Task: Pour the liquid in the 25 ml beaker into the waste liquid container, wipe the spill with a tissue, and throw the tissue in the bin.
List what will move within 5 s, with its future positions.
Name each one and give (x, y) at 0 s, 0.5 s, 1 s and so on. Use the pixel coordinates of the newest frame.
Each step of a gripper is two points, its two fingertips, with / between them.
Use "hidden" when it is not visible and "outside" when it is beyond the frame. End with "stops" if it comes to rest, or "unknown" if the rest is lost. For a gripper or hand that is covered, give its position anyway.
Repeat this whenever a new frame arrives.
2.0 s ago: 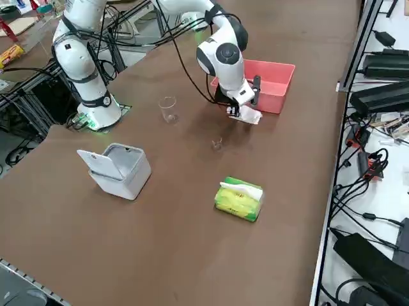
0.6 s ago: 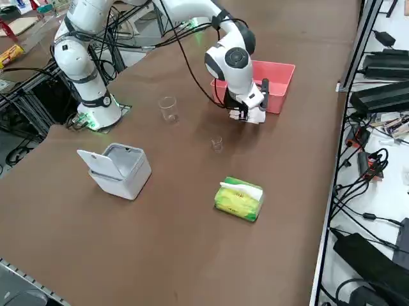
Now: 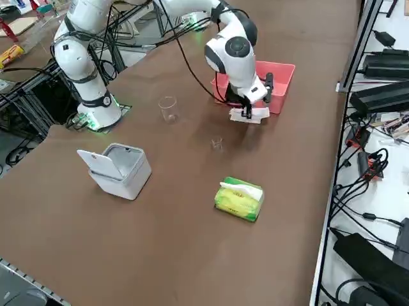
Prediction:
white tissue: (249, 115) (243, 108) (236, 102) (223, 99) (189, 108) (155, 117) (132, 128) (124, 138) (119, 145) (117, 148) (117, 154)
gripper: (249, 115)/(249, 115) (247, 99)/(247, 98) (237, 87)/(237, 87) (221, 78)/(221, 78) (183, 79)/(183, 79) (142, 97)/(142, 97) (119, 113)/(120, 113) (115, 123)/(115, 123) (109, 128)/(109, 128) (106, 130)/(107, 130) (105, 135)/(106, 133)

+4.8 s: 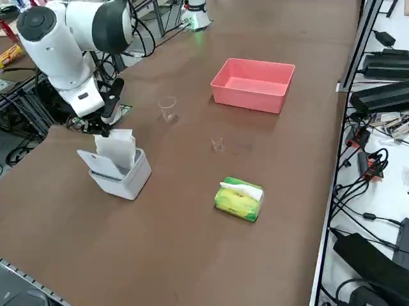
white tissue: (116, 150) (117, 157) (119, 165) (120, 169) stops
gripper: (107, 133)/(107, 132) (104, 138)/(107, 131) (102, 144)/(110, 122) (134, 137)/(139, 114) (166, 128)/(165, 107) (196, 125)/(192, 104) (211, 110)/(209, 89) (210, 70)/(212, 52) (195, 47)/(205, 30) (183, 29)/(199, 15) (178, 31)/(195, 17)

